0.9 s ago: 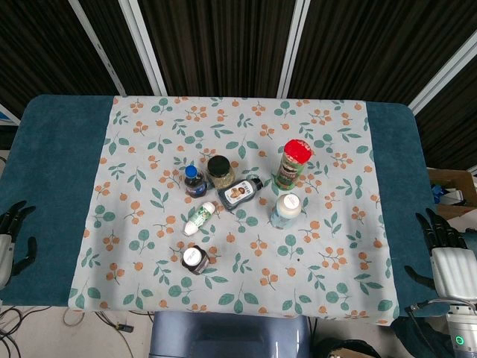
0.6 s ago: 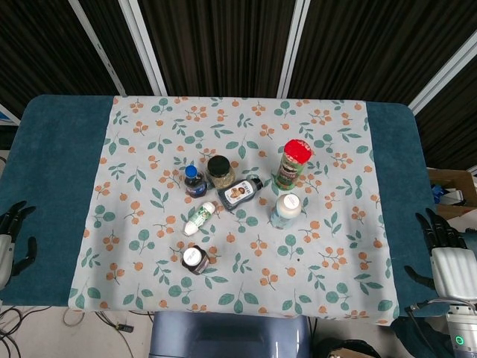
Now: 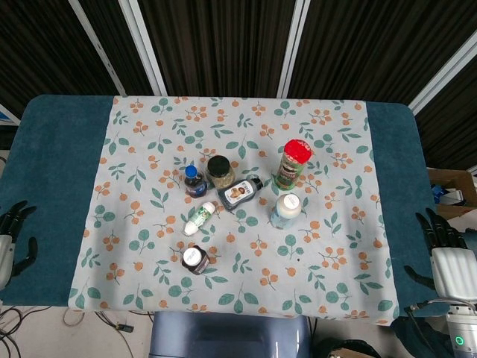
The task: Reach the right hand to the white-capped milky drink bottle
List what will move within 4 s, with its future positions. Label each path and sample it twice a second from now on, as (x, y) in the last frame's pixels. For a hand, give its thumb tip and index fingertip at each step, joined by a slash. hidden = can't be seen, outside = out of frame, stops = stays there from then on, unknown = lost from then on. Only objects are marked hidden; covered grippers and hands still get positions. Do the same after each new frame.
white-capped milky drink bottle: (285, 211) (285, 211) (285, 211) (285, 211) (285, 211) (285, 211) (285, 213) (285, 214) (294, 194)
right robot hand: (405, 266)/(416, 213) (387, 267)/(398, 213) (349, 253)/(356, 198) (316, 235)/(323, 187) (294, 227)/(299, 185) (282, 225)/(284, 189) (273, 221)/(273, 196) (273, 223)/(272, 200) (280, 204)/(279, 178)

